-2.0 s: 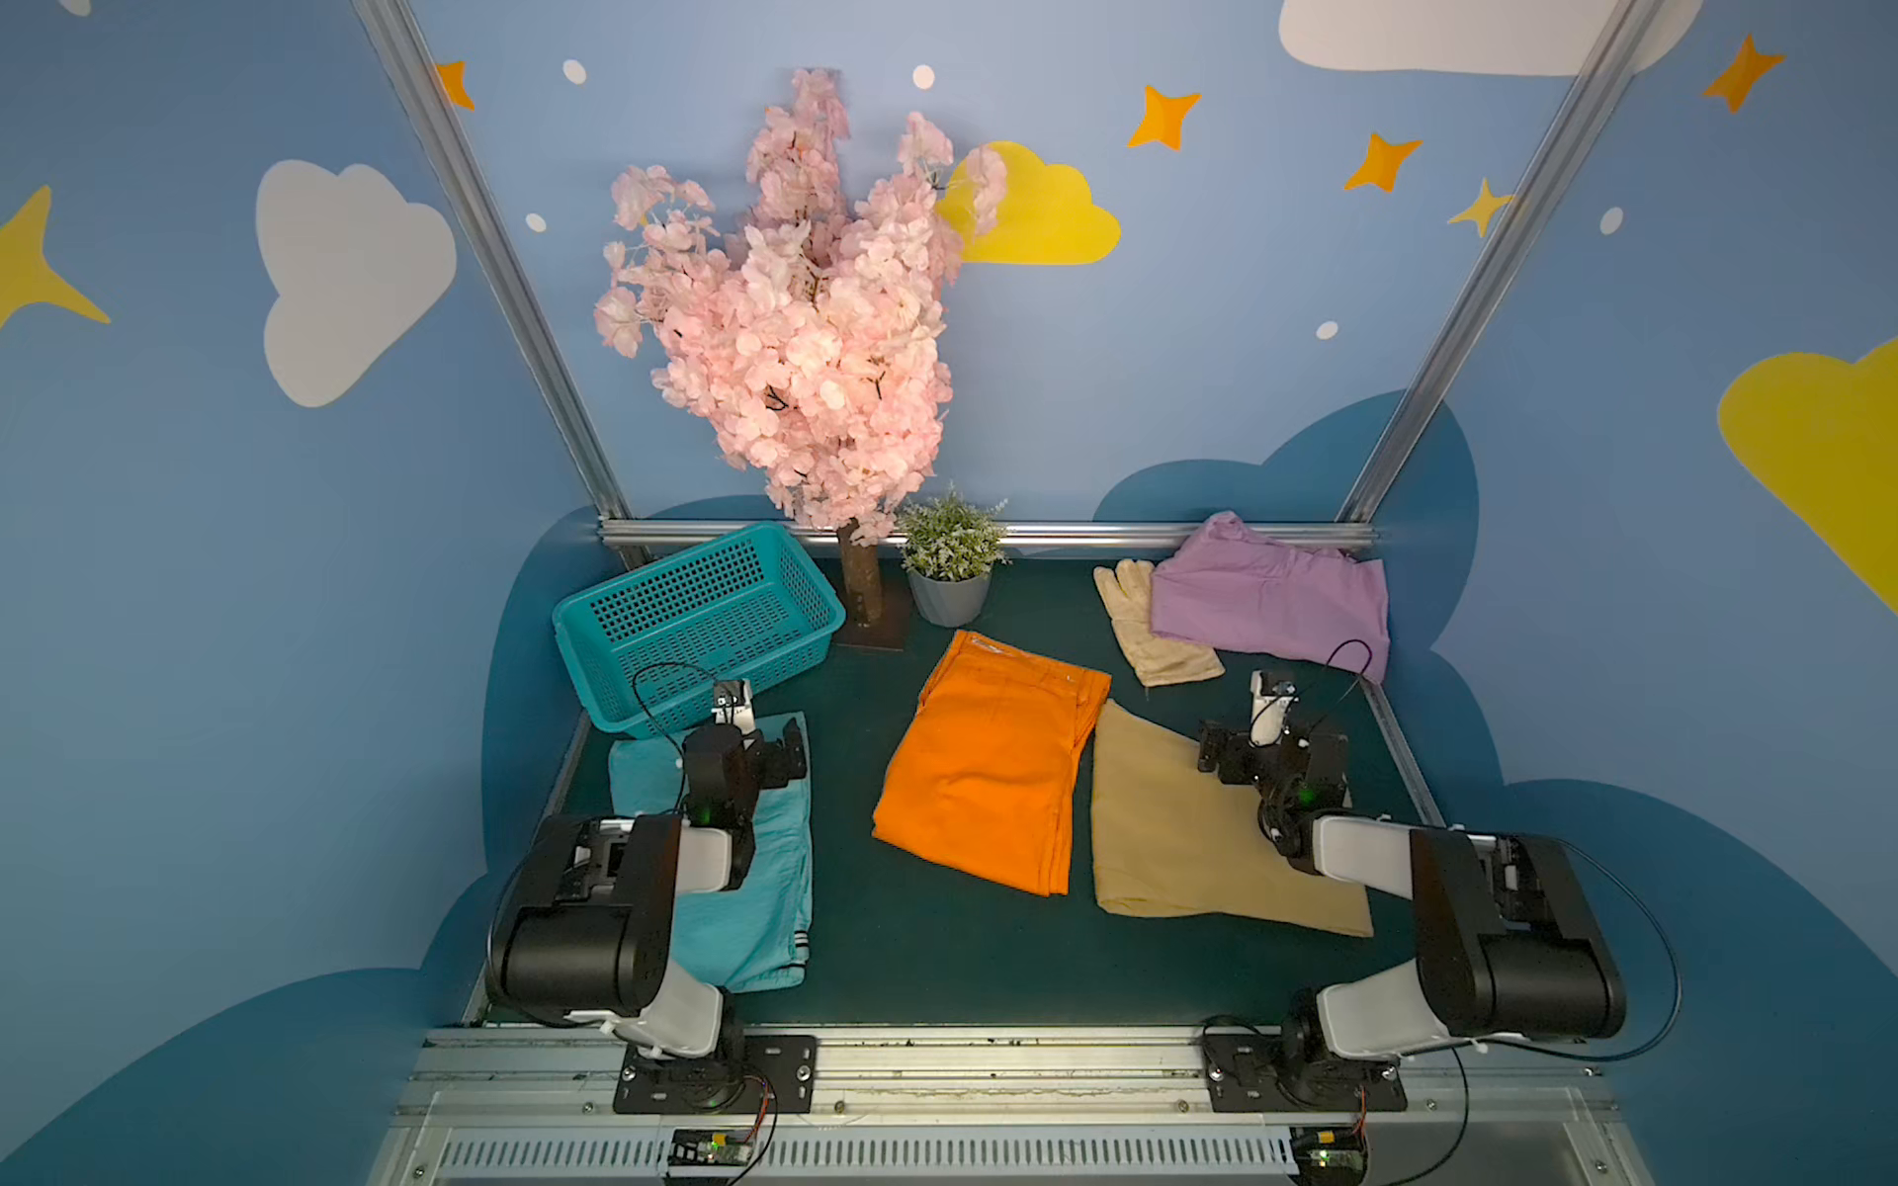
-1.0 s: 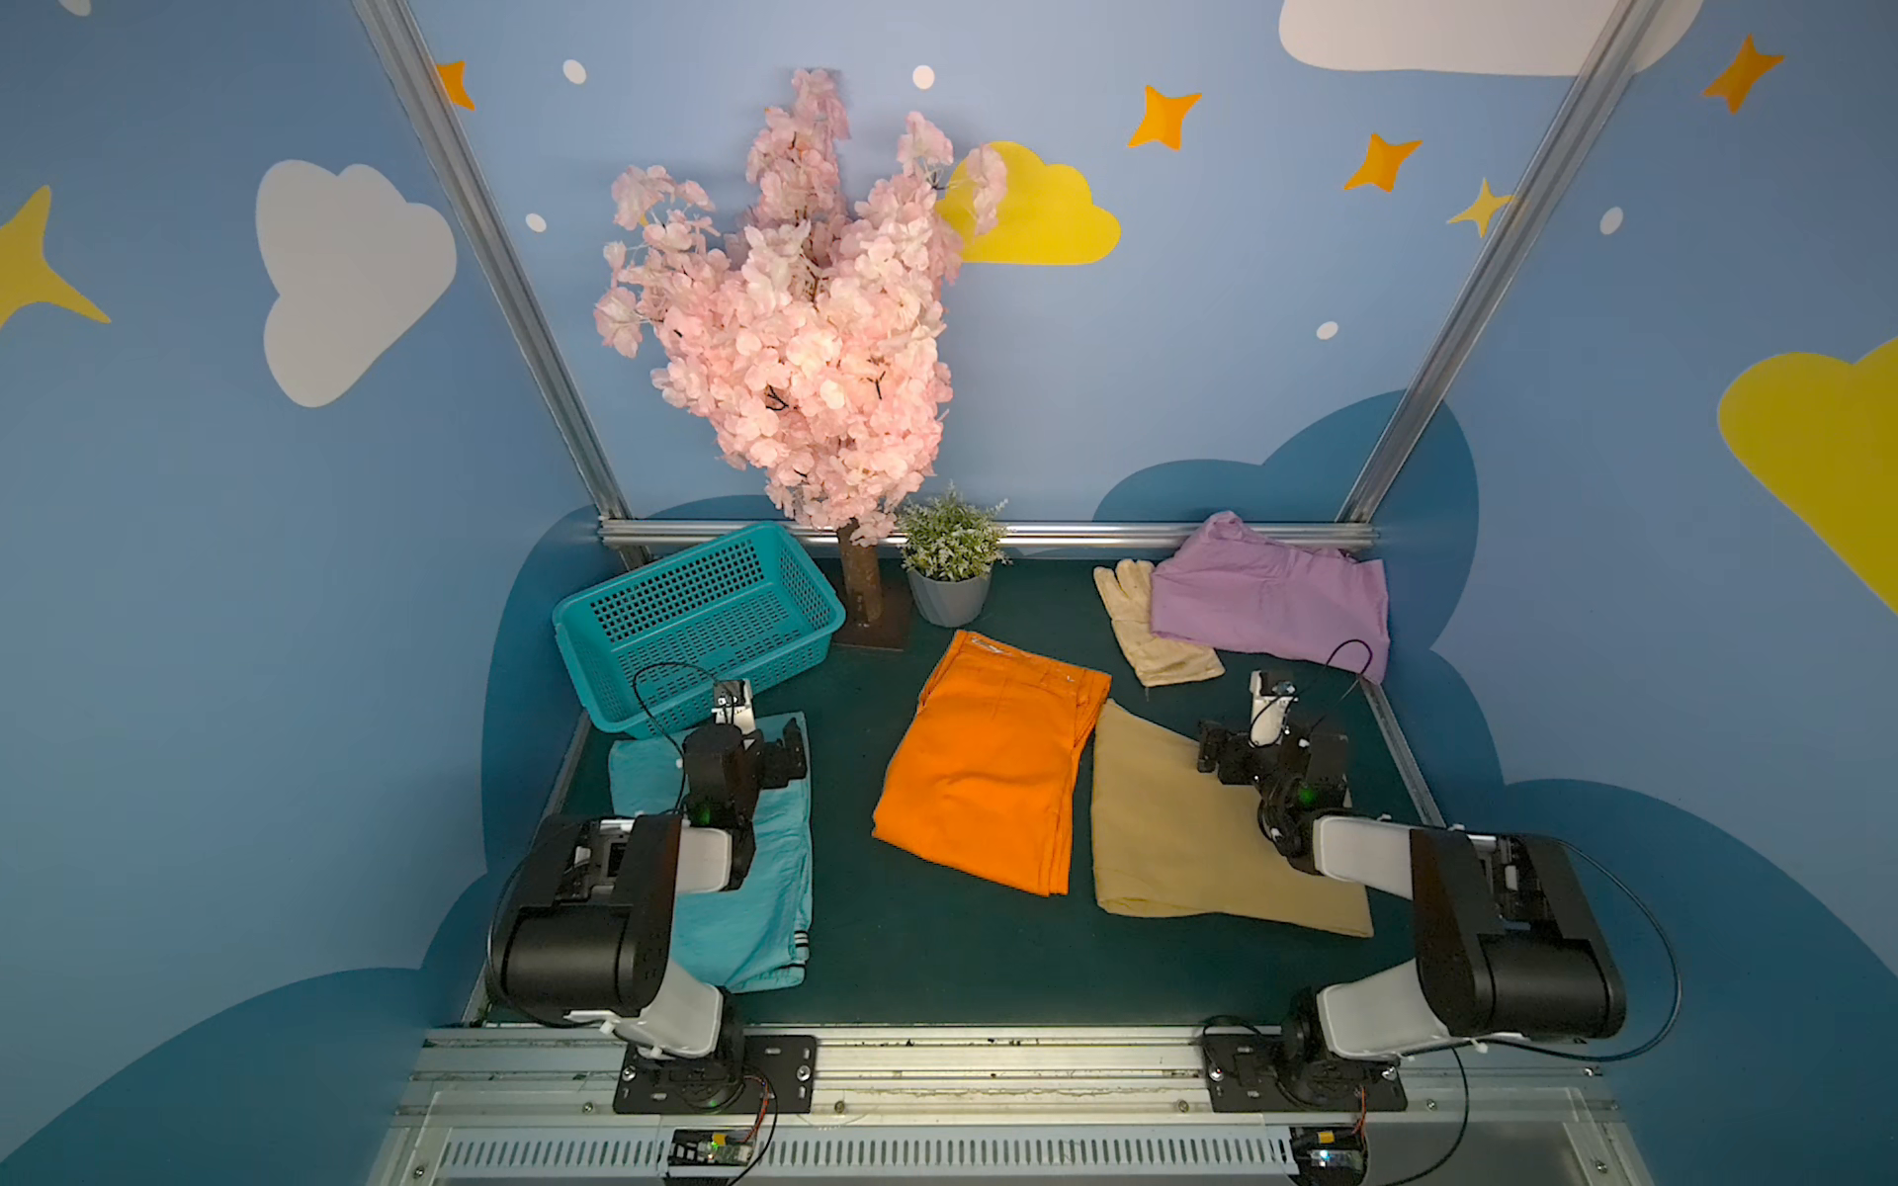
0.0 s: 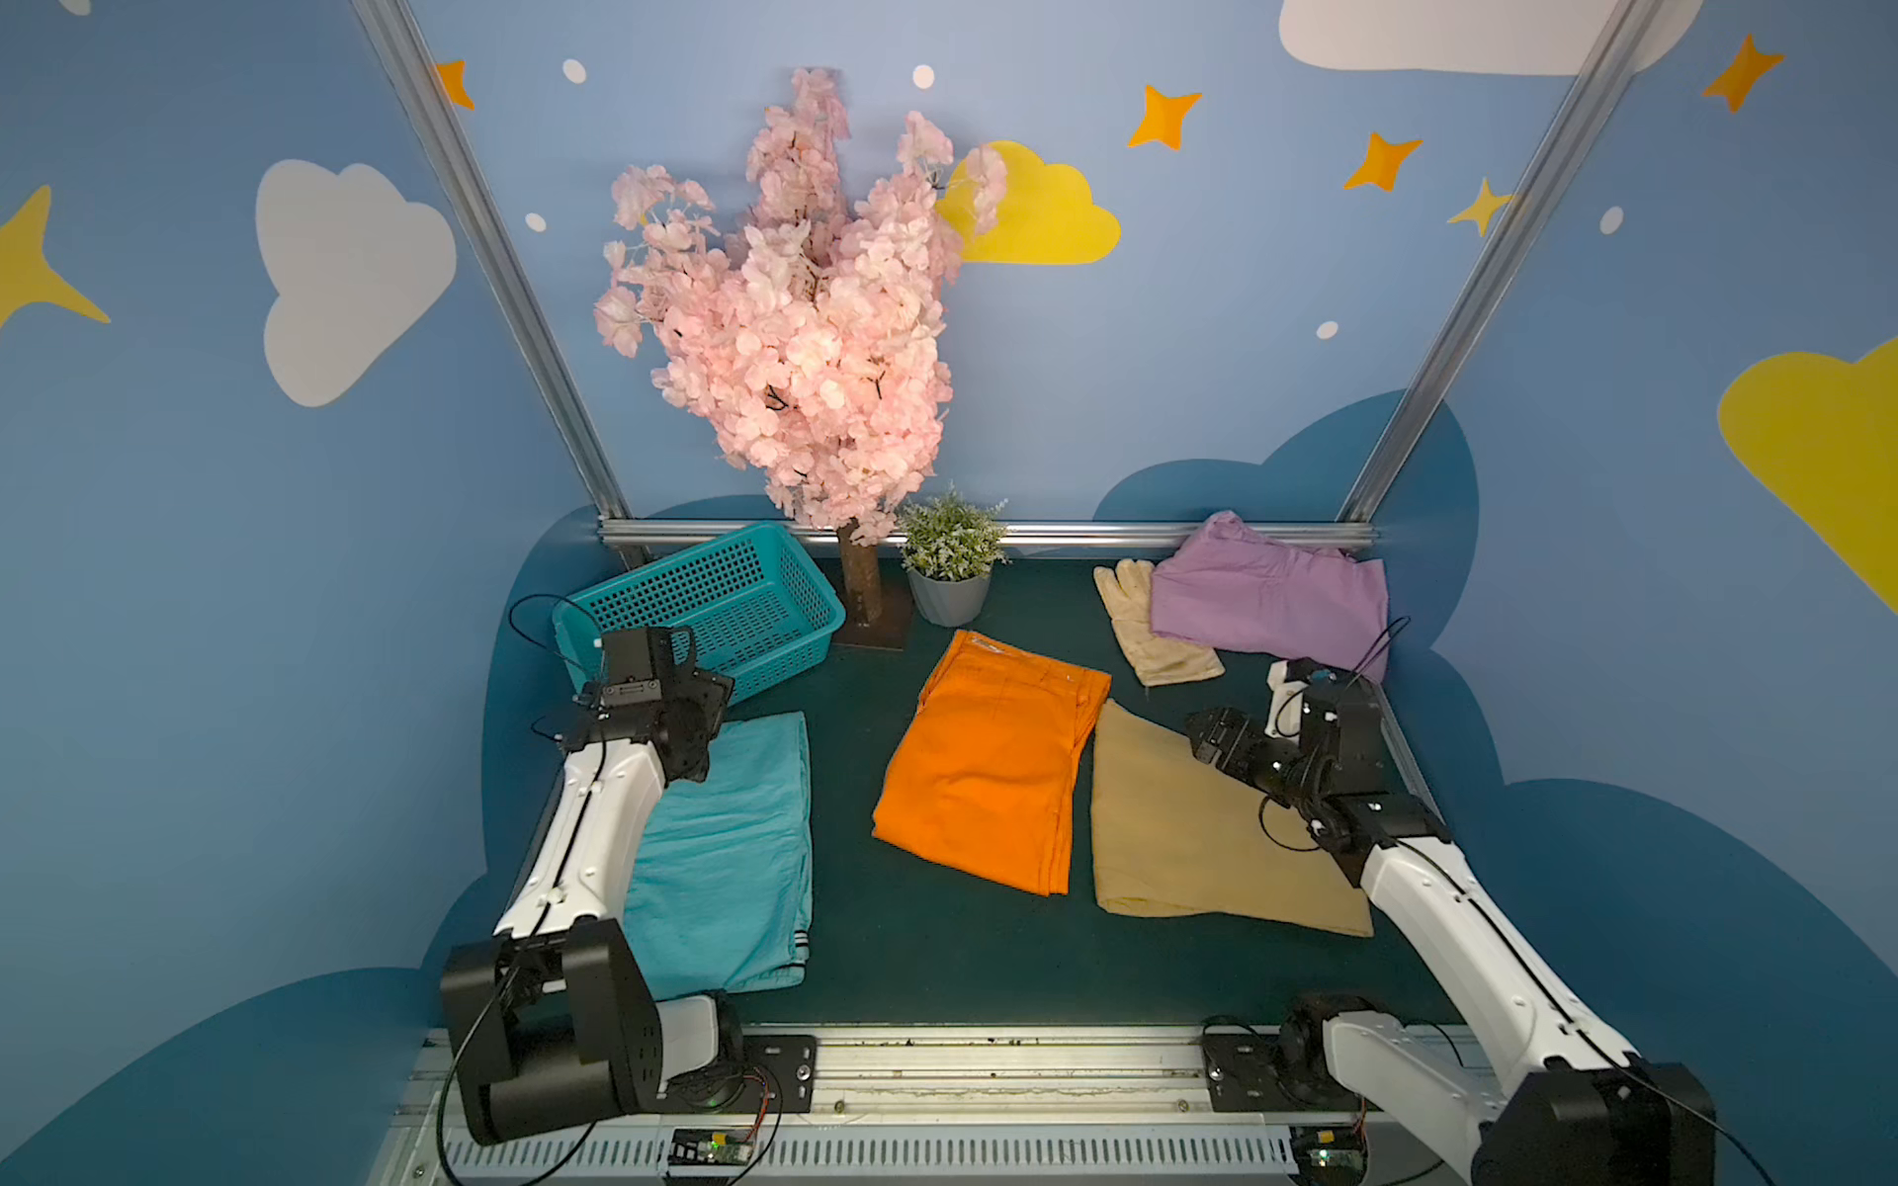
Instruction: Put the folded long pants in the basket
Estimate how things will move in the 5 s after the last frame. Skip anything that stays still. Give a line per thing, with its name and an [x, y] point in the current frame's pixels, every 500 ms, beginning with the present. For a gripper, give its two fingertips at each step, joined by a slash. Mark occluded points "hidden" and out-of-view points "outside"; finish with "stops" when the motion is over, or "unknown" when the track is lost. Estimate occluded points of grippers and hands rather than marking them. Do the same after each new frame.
teal plastic basket: [700, 626] [700, 626] [706, 621] [713, 644] [759, 732] [766, 763] stops
robot's left gripper: [699, 748]/[718, 690] [722, 710]/[730, 657] [728, 692]/[731, 675] [704, 679]/[706, 671] [758, 801]/[759, 794] [722, 859]/[751, 803] [942, 746]/[991, 738] [1079, 775]/[1122, 779] [1090, 791]/[1130, 796] [1096, 802]/[1124, 804] [1128, 779]/[1130, 779]
robot's right gripper: [1191, 717]/[1240, 741] [1170, 758]/[1218, 776] [1173, 764]/[1221, 782] [1173, 764]/[1221, 783] [1174, 766]/[1221, 785] [1175, 762]/[1224, 783] [1222, 729]/[1269, 760] [1258, 730]/[1298, 771] [1252, 732]/[1290, 771] [1261, 734]/[1298, 773] [1281, 737]/[1317, 780]

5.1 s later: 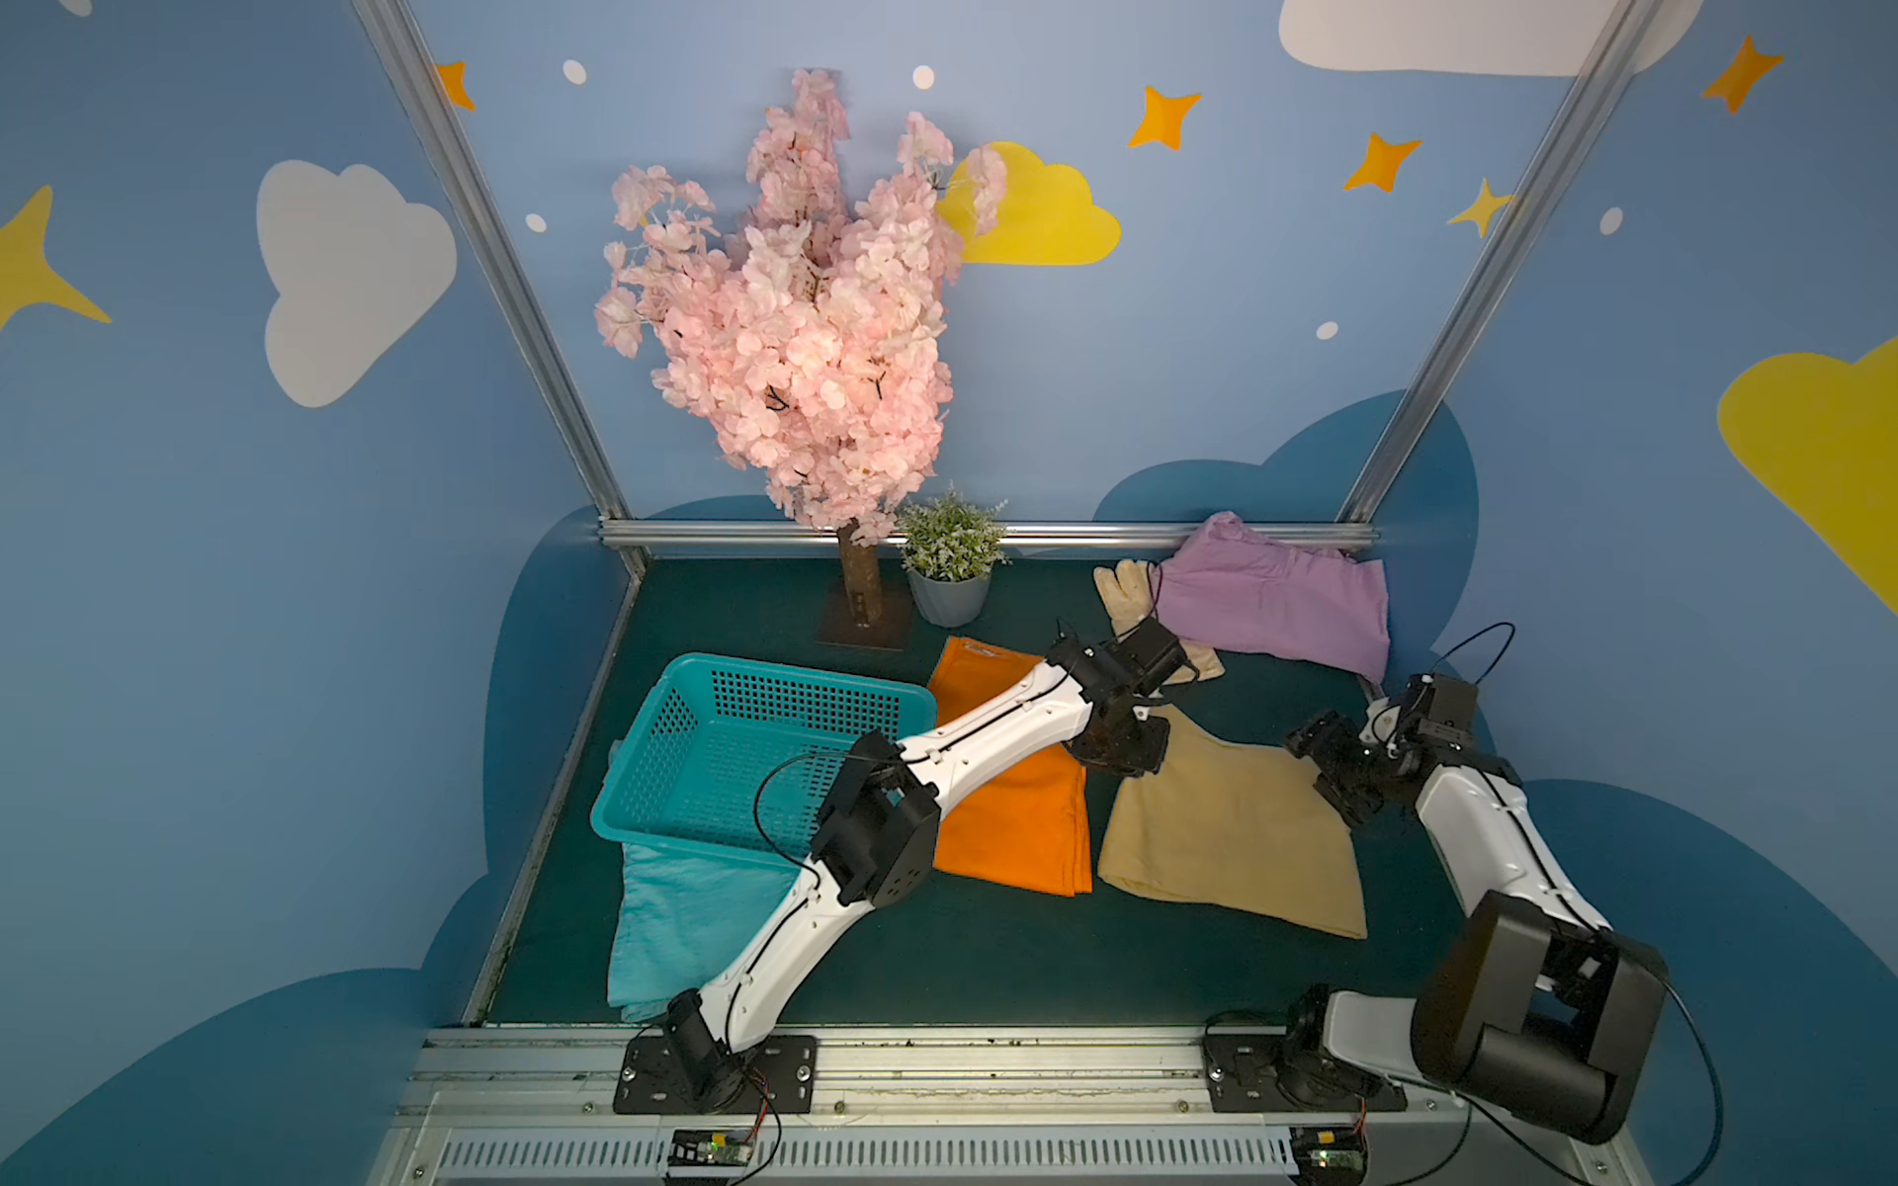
teal plastic basket: [765, 765] [757, 763] [750, 762] [750, 762] [750, 762] [750, 762] [750, 762] [750, 765] [779, 769] [896, 779] [1024, 797]
folded khaki pants: [1231, 824] [1162, 806] [1133, 793] [1135, 790] [1139, 786] [1130, 732] [902, 720] [771, 753] [784, 775] [895, 789] [1029, 804]
folded orange pants: [999, 765] [992, 760] [985, 756] [985, 756] [985, 756] [985, 756] [985, 756] [985, 756] [998, 754] [1064, 728] [1127, 697]
robot's left gripper: [1134, 767]/[1136, 767] [1030, 754]/[1031, 754] [1022, 751]/[1023, 752] [1022, 753]/[1023, 753] [1034, 742]/[1036, 742] [1026, 684]/[1028, 685] [786, 665]/[788, 665] [645, 689]/[647, 689] [654, 716]/[656, 716] [777, 736]/[778, 736] [913, 782]/[915, 782]
robot's right gripper: [1285, 739]/[1319, 782] [1285, 747]/[1321, 792] [1231, 777]/[1255, 813] [1216, 788]/[1219, 793] [1223, 761]/[1227, 767] [1227, 713]/[1230, 720] [1028, 702]/[1033, 708] [871, 731]/[878, 735] [871, 767]/[878, 771] [992, 762]/[998, 767] [1116, 760]/[1121, 765]

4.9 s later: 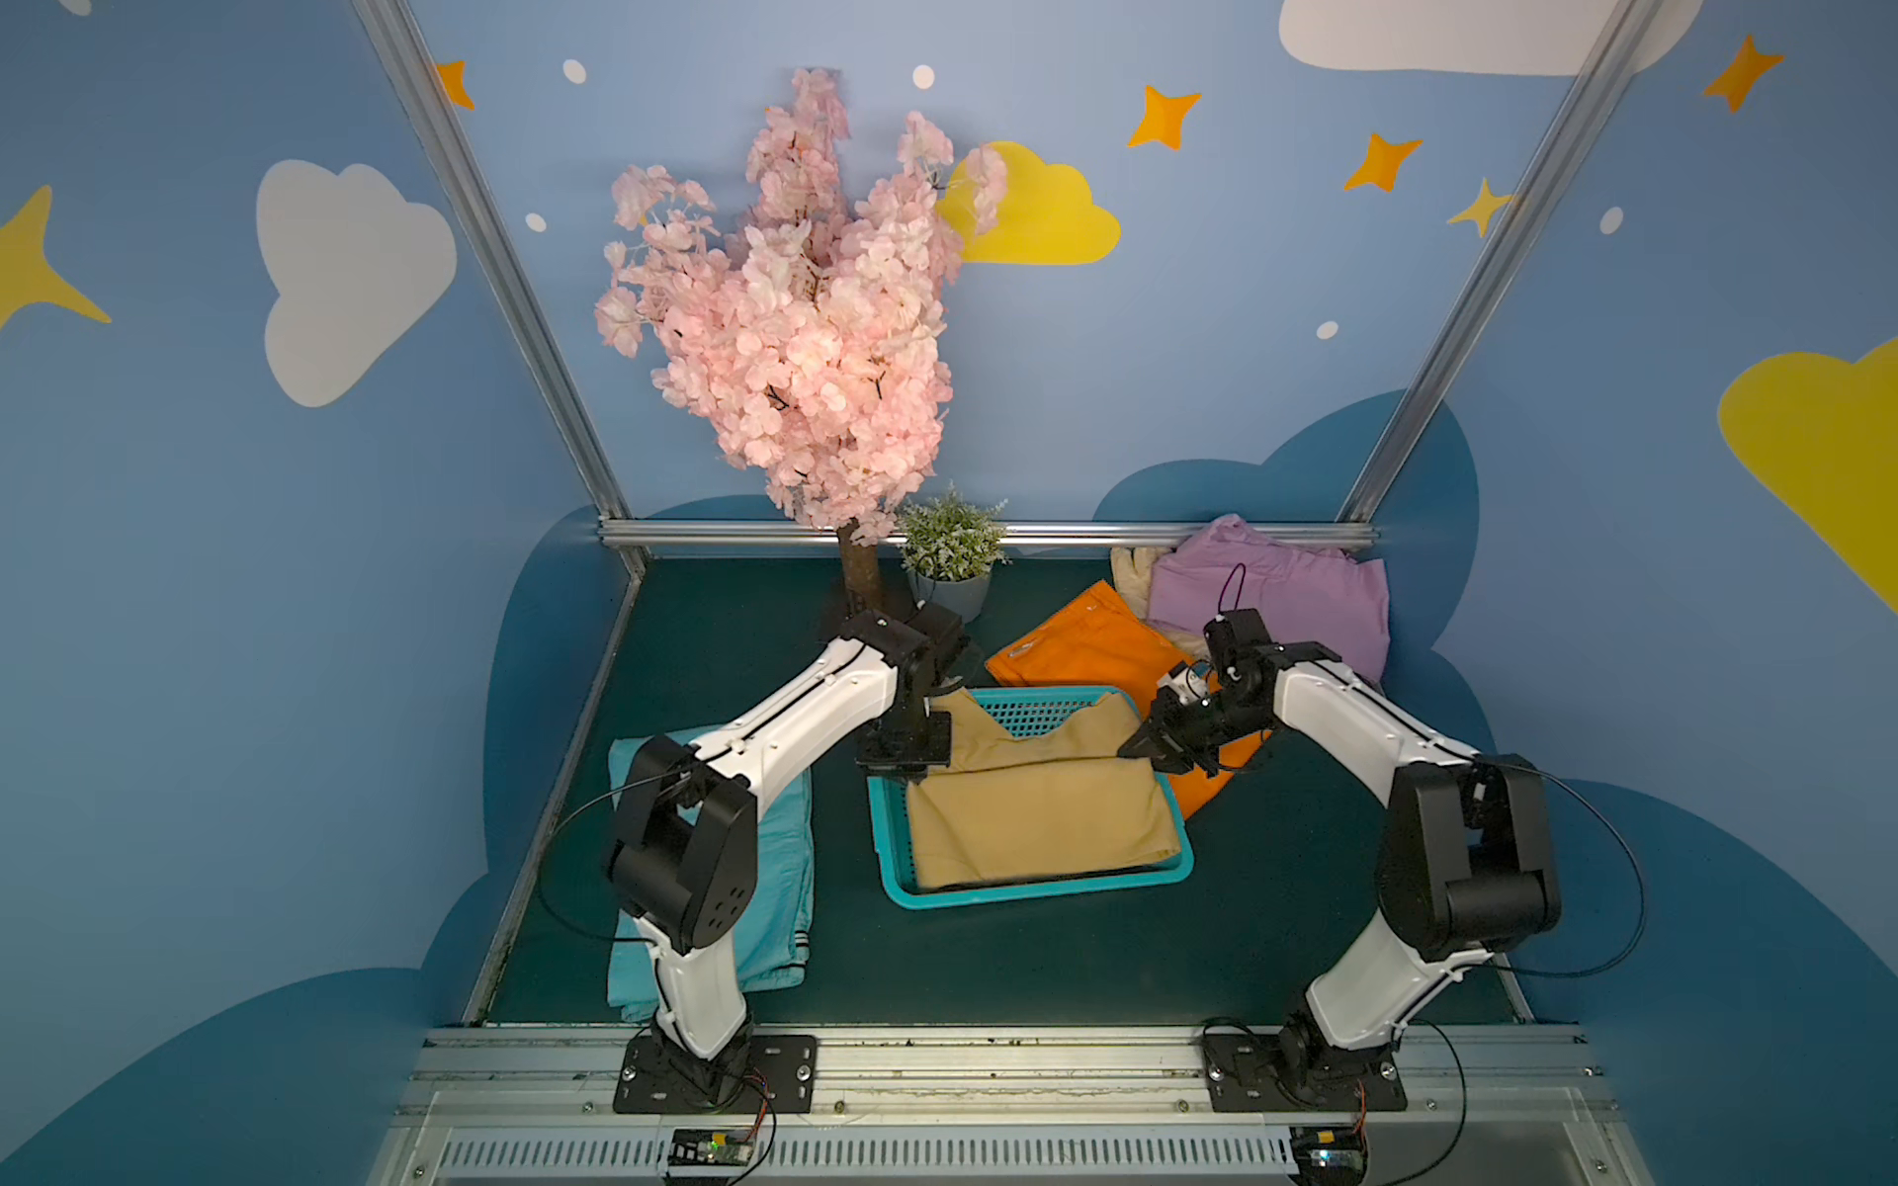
robot's left gripper: [908, 777]/[910, 777] [881, 797]/[883, 797] [890, 788]/[892, 787] [887, 803]/[891, 803] [888, 774]/[933, 770] [924, 841]/[950, 838] [925, 860]/[942, 860] [934, 815]/[972, 811] [769, 842]/[811, 811] [702, 858]/[733, 814] [656, 846]/[675, 798]
robot's right gripper: [1118, 756]/[1124, 761] [1084, 774]/[1090, 778] [1097, 745]/[1105, 748] [1087, 773]/[1095, 774] [1091, 752]/[1111, 753] [1078, 746]/[1093, 746] [1080, 754]/[1080, 754] [1078, 725]/[1084, 726] [969, 764]/[990, 762] [852, 911]/[871, 883] [806, 987]/[804, 932]

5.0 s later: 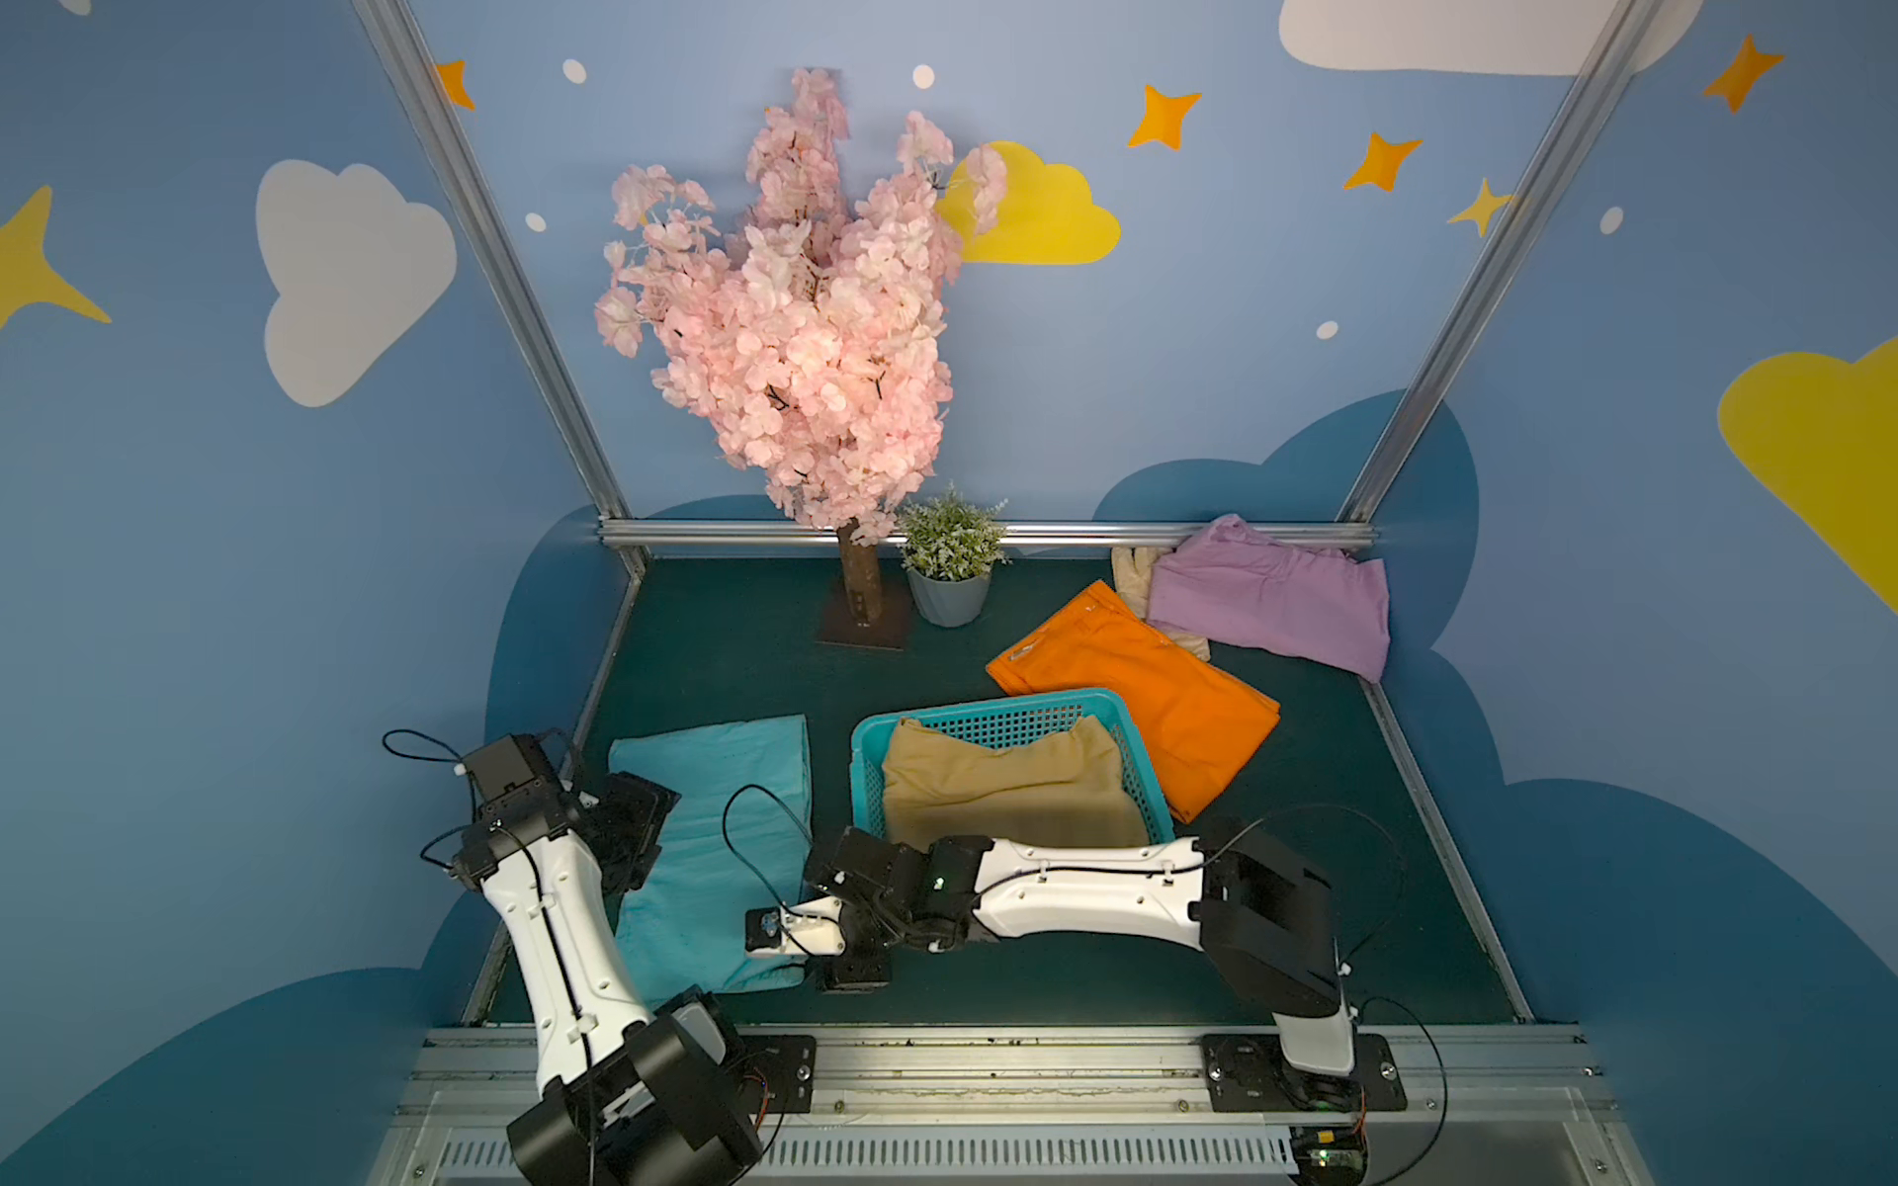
teal plastic basket: [1014, 806] [1016, 805] [1017, 804] [1017, 804] [1023, 801] [1034, 793] [1043, 786] [1041, 789] [1044, 791] [1059, 804] [1068, 812]
folded khaki pants: [1014, 818] [1016, 814] [1017, 809] [1017, 809] [1020, 806] [1031, 799] [1040, 795] [1038, 798] [1041, 799] [1056, 808] [1065, 815]
folded turquoise pants: [712, 857] [712, 857] [712, 857] [706, 854] [706, 842] [721, 782] [750, 711] [830, 632] [887, 618] [996, 651] [1027, 658]
robot's left gripper: [656, 846]/[675, 798] [651, 839]/[670, 792] [651, 839]/[671, 792] [653, 837]/[672, 790] [666, 821]/[684, 777] [709, 774]/[727, 740] [779, 760]/[800, 747] [761, 791]/[778, 753] [809, 769]/[827, 729] [868, 739]/[889, 705] [901, 729]/[913, 694]
robot's right gripper: [806, 987]/[804, 932] [804, 1015]/[781, 931] [786, 983]/[767, 914] [779, 961]/[768, 925] [777, 924]/[776, 915] [791, 830]/[794, 824] [808, 708]/[811, 709] [827, 603]/[830, 607] [943, 586]/[945, 591] [1087, 615]/[1089, 621] [1118, 636]/[1120, 643]

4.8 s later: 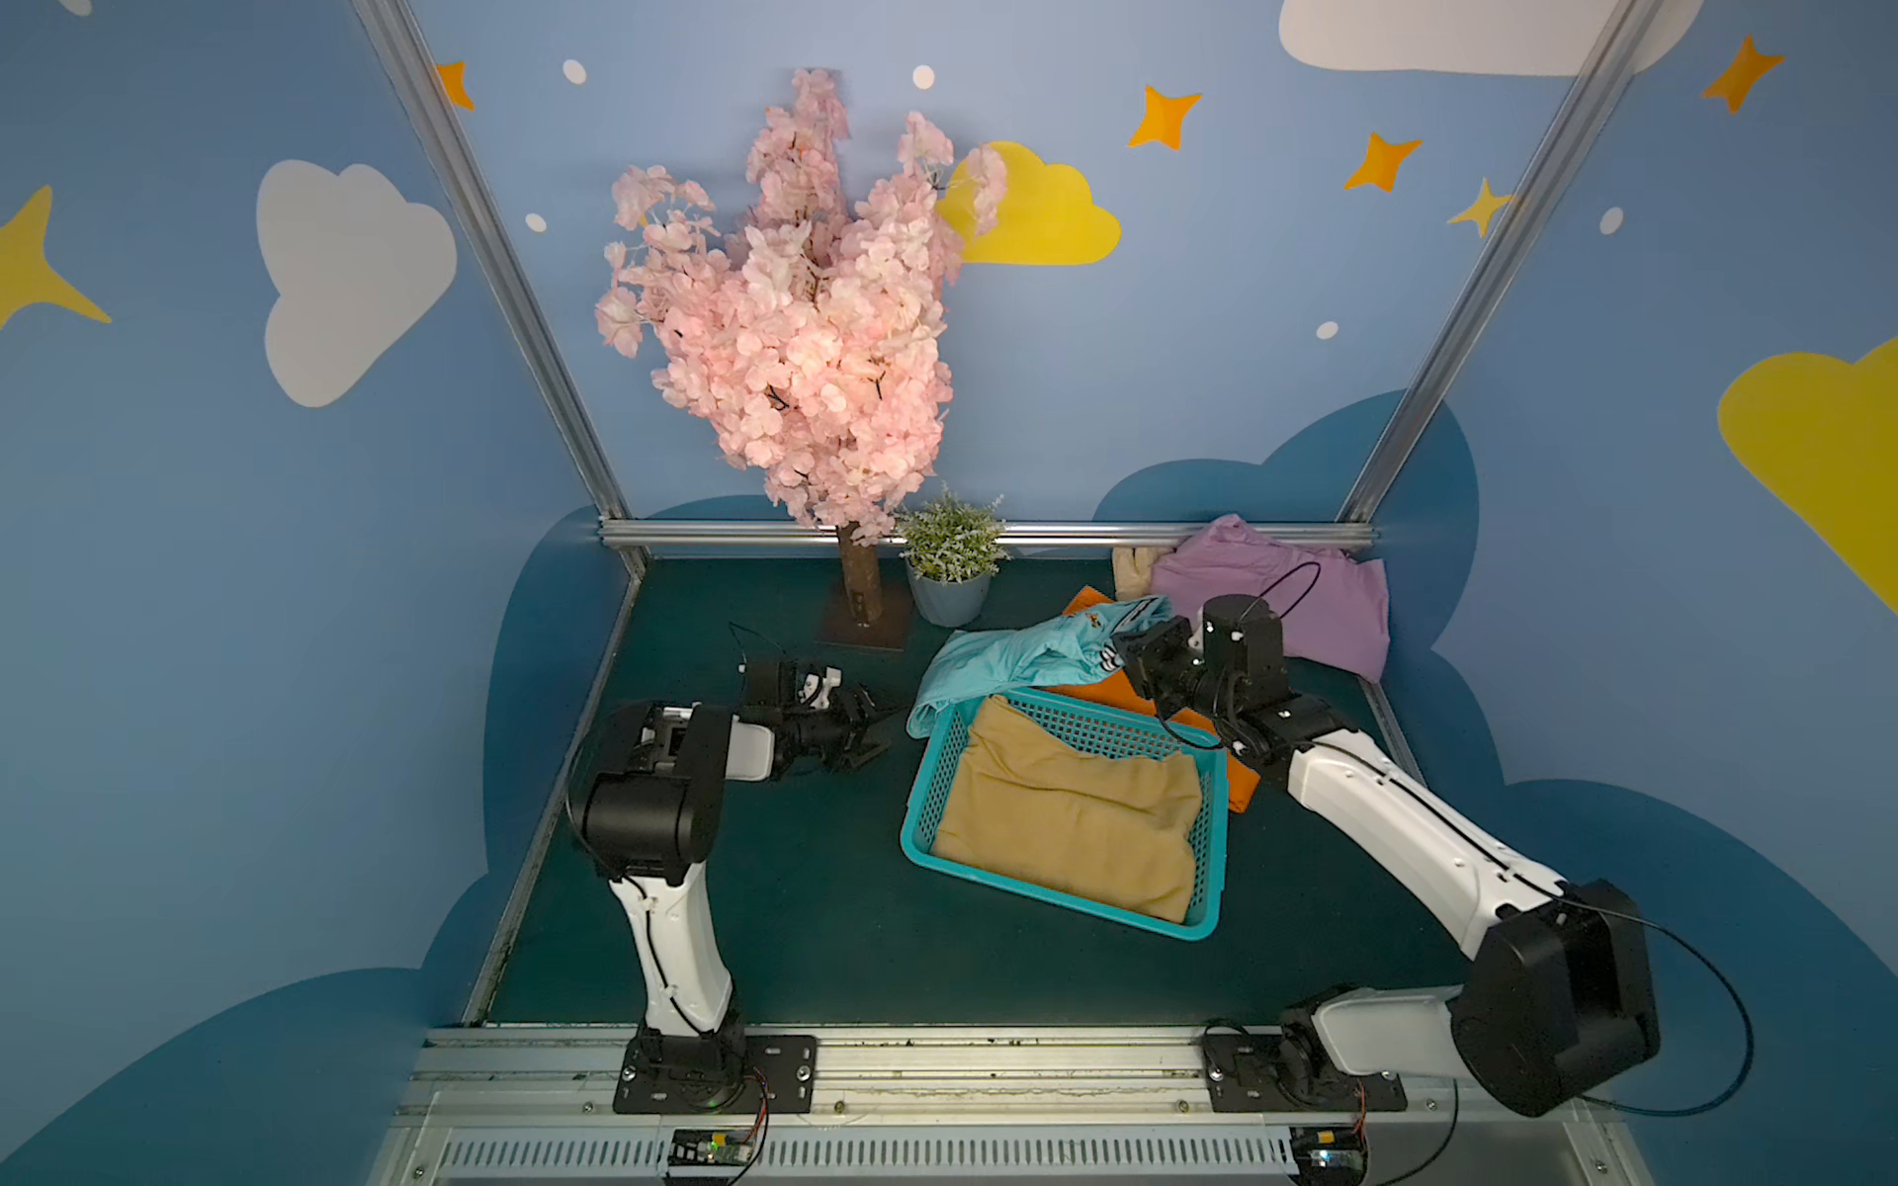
folded turquoise pants: [1026, 658] [1028, 658] [1019, 654] [1019, 666] [1041, 724] [1054, 777] [1063, 789] [1068, 795] stops
robot's left gripper: [889, 741]/[905, 707] [931, 712]/[939, 678] [942, 689]/[942, 686] [901, 632]/[902, 629] [936, 750]/[938, 748] [946, 769]/[949, 768] [962, 781]/[964, 780] [966, 784]/[969, 783] [973, 777]/[979, 776] [944, 754]/[975, 750] [1002, 776]/[1006, 776]
robot's right gripper: [1117, 636]/[1119, 642] [1117, 637]/[1119, 644] [1115, 641]/[1118, 647] [1114, 606]/[1117, 612] [1174, 756]/[1177, 761] [1168, 794]/[1172, 798] [1172, 822]/[1177, 824] [1171, 837]/[1176, 839] [1169, 833]/[1174, 833] [1186, 846]/[1223, 860] [1174, 814]/[1189, 821]

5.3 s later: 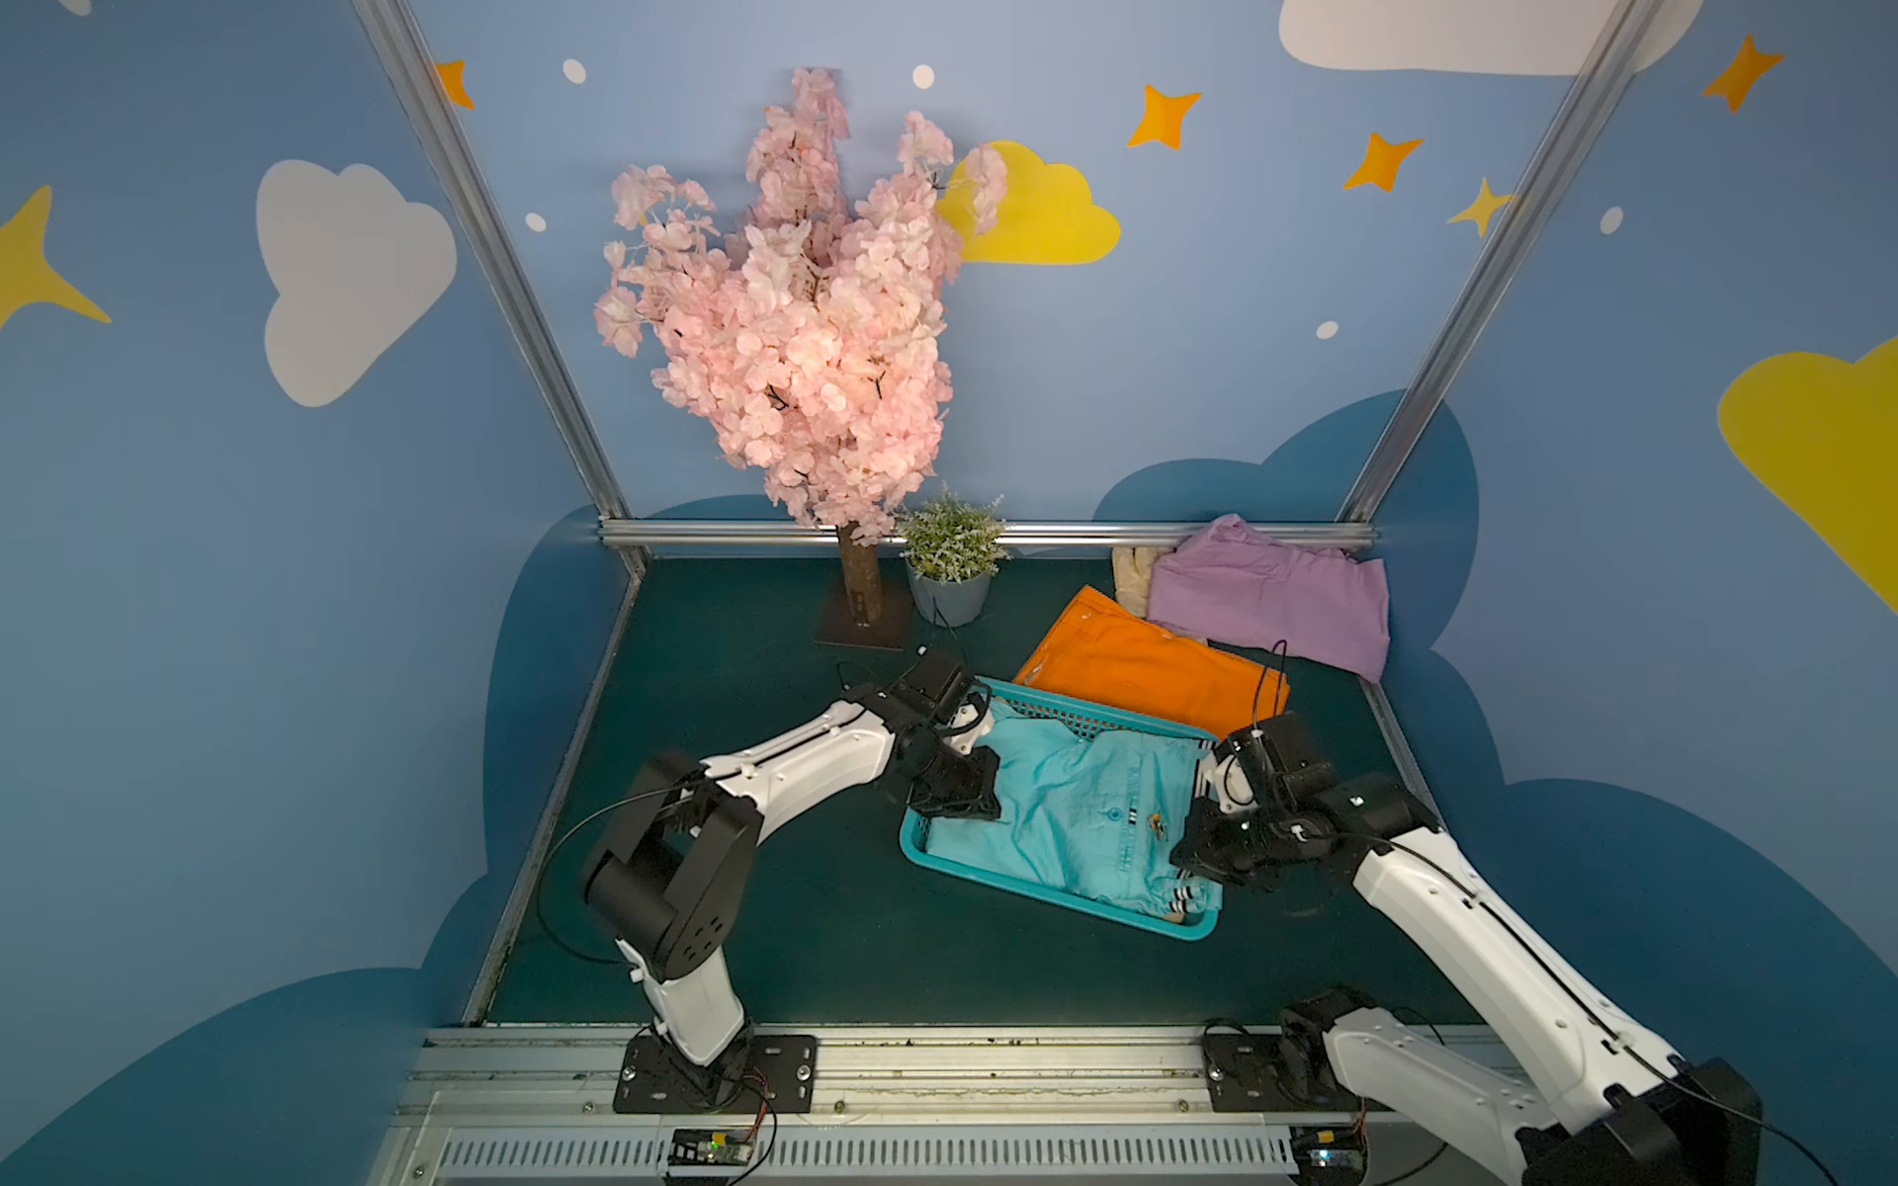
teal plastic basket: [1068, 806] [1068, 806] [1068, 806] [941, 797] [839, 789] stops
folded turquoise pants: [1074, 806] [1072, 806] [1071, 806] [945, 800] [845, 795] stops
folded orange pants: [1151, 694] [1151, 694] [1151, 694] [1151, 697] [1150, 700] [1147, 700] [1143, 701] [1135, 709] [1127, 717] [1093, 719] [1136, 747]
robot's left gripper: [997, 812]/[998, 812] [958, 770]/[986, 769] [898, 769]/[934, 765] [885, 772]/[921, 768] [865, 769]/[902, 763] [865, 775]/[902, 769] [861, 788]/[897, 782] [859, 791]/[895, 785] [857, 794]/[894, 789] [876, 793]/[911, 785] [890, 787]/[924, 778]
robot's right gripper: [1172, 856]/[1175, 858] [1186, 826]/[1217, 834] [1171, 793]/[1241, 821] [1016, 801]/[1059, 809] [1020, 708]/[1077, 723] [1013, 673]/[1074, 675] [990, 700]/[1047, 678] [1019, 700]/[1047, 689] [1022, 689]/[1026, 688] [1027, 596]/[1030, 598] [1258, 780]/[1258, 784]

